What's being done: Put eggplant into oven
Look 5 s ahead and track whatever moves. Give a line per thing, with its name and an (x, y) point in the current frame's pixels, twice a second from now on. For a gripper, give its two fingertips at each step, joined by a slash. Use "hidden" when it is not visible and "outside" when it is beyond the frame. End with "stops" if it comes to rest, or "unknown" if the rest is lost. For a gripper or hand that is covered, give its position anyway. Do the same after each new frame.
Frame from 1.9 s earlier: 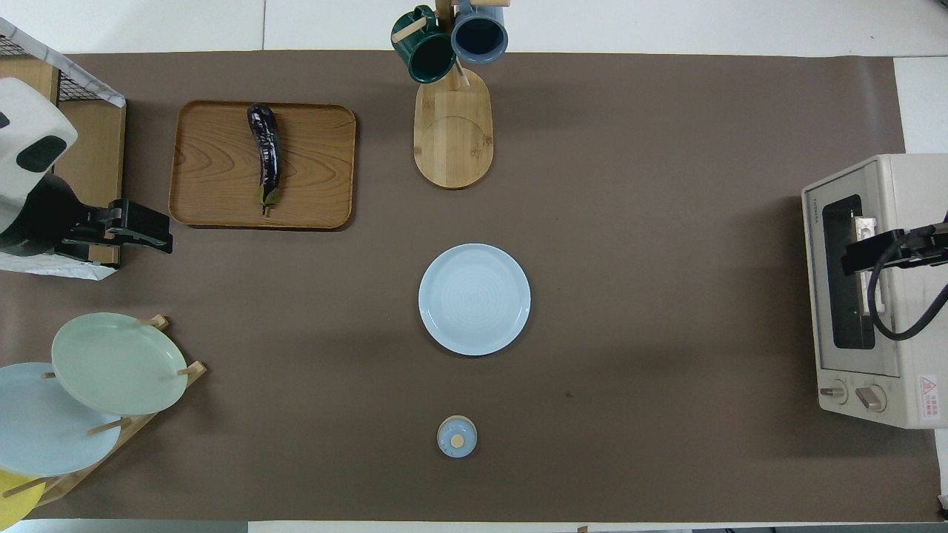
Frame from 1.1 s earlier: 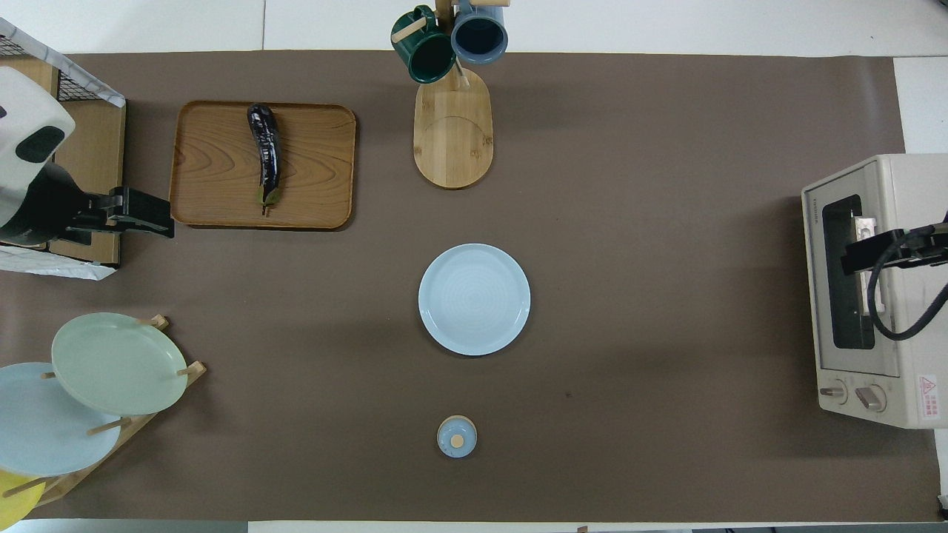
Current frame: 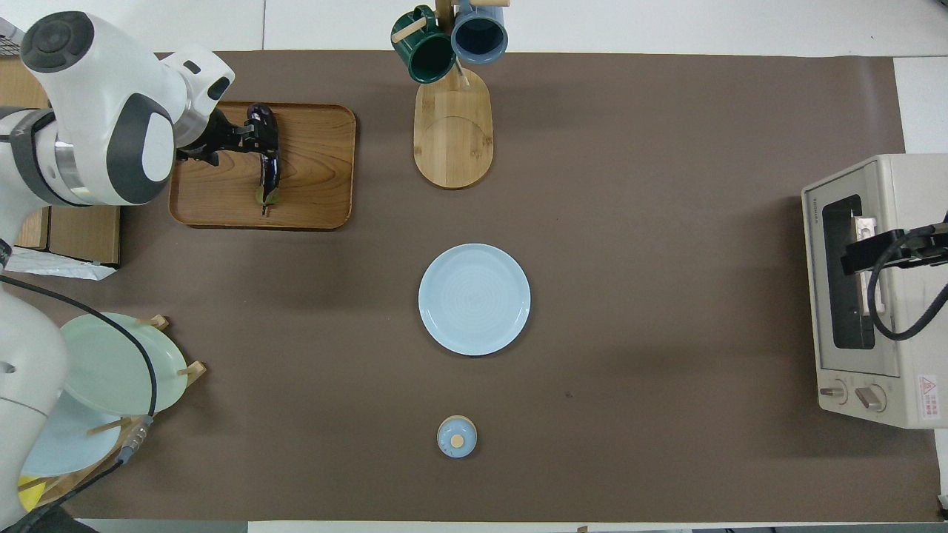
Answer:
purple eggplant: (267, 155) (267, 155) (268, 154) (270, 152) (271, 154) (315, 186) (441, 264) (471, 292) stops
oven door with glass window: (850, 271) (850, 271) (850, 271) (850, 271) (850, 271) (850, 271) (850, 271) (848, 271) (816, 272) (781, 276) (770, 278)
robot's left gripper: (267, 150)/(215, 156) (280, 139)/(231, 144) (289, 147)/(245, 150) (284, 151)/(264, 153) (277, 144)/(259, 145) (324, 180)/(302, 183) (447, 248)/(426, 250) (482, 280)/(463, 282) (484, 290)/(463, 291) (487, 275)/(434, 279) (382, 214)/(323, 220)
robot's right gripper: (931, 256)/(851, 265) (931, 256)/(851, 265) (930, 258)/(849, 267) (891, 263)/(863, 267) (876, 266)/(875, 266) (855, 258)/(855, 258) (870, 268)/(870, 268) (862, 268)/(861, 269) (807, 268)/(806, 268) (724, 271)/(724, 272) (704, 273)/(704, 273)

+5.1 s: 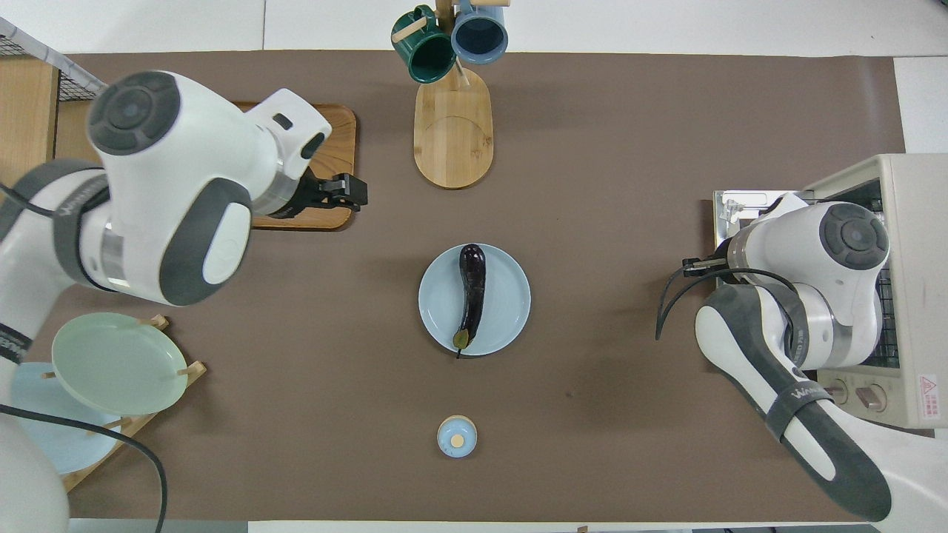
purple eggplant: (471, 298) (471, 298) hidden (471, 300) (472, 308) (520, 298) hidden hidden hidden hidden hidden
light blue plate: (474, 299) (474, 299) (474, 299) (474, 301) (473, 308) (521, 300) (663, 267) hidden (843, 265) (855, 269) (853, 269)
robot's left gripper: (353, 201)/(293, 207) (247, 177)/(181, 185) (203, 200)/(132, 208) (191, 207)/(118, 214) (192, 235)/(118, 241) (187, 239)/(110, 240) (190, 239)/(113, 240) (190, 239)/(113, 240) (188, 239)/(110, 240) stops
robot's right gripper: (700, 270)/(699, 270) (563, 271)/(546, 271) (438, 293)/(404, 290) (426, 303)/(404, 302) (422, 309)/(419, 309) (460, 303)/(458, 304) (599, 261)/(598, 261) (719, 274)/(717, 274) (789, 278)/(787, 279) (805, 286)/(803, 286) (804, 286)/(802, 287)

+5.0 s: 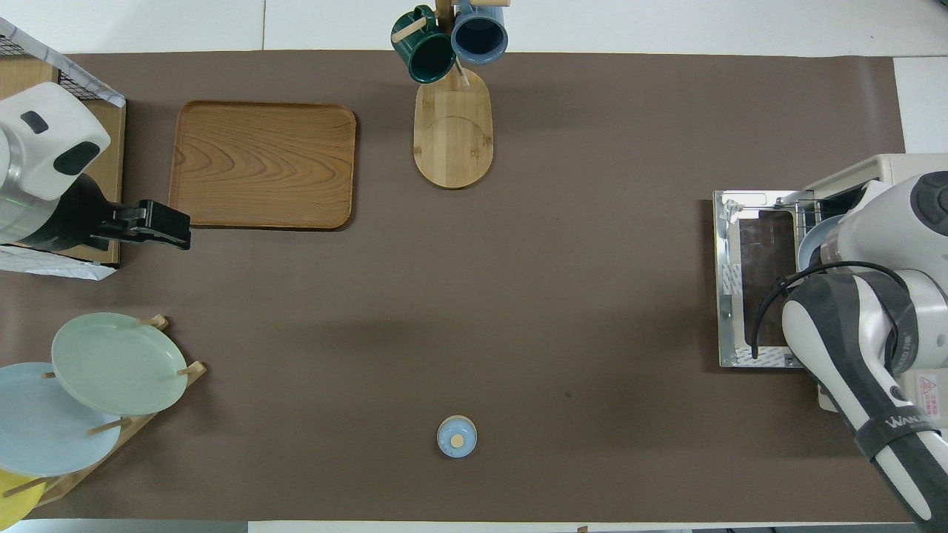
light blue plate: (853, 269) (850, 270) (852, 272) hidden (858, 275) (857, 275) (854, 275) (858, 275) hidden (886, 275) (886, 275)
oven door with glass window: (769, 278) (769, 278) (769, 278) (769, 278) (769, 278) (769, 278) (770, 278) (786, 276) (838, 271) (850, 271) (850, 271)
robot's right gripper: (804, 286)/(802, 287) (806, 291)/(794, 294) (805, 281)/(794, 284) (724, 261)/(723, 261) (689, 273)/(688, 273) (696, 276)/(695, 276) (707, 276)/(707, 276) (732, 270)/(731, 270) (868, 258)/(867, 258) (885, 255)/(884, 255) (907, 248)/(882, 256)

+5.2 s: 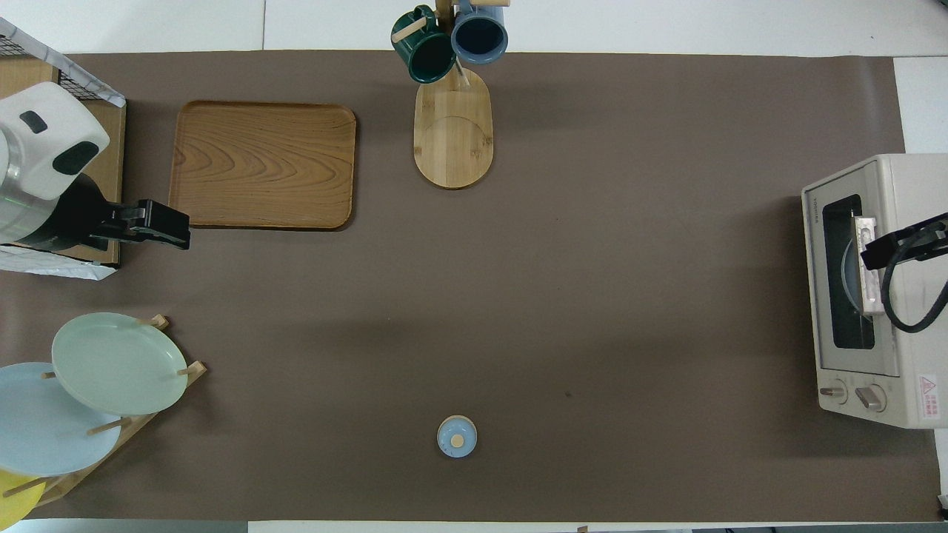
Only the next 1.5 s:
robot's right gripper: (916, 247)/(872, 259) (939, 252)/(859, 270) (945, 256)/(861, 269) outside/(877, 267)

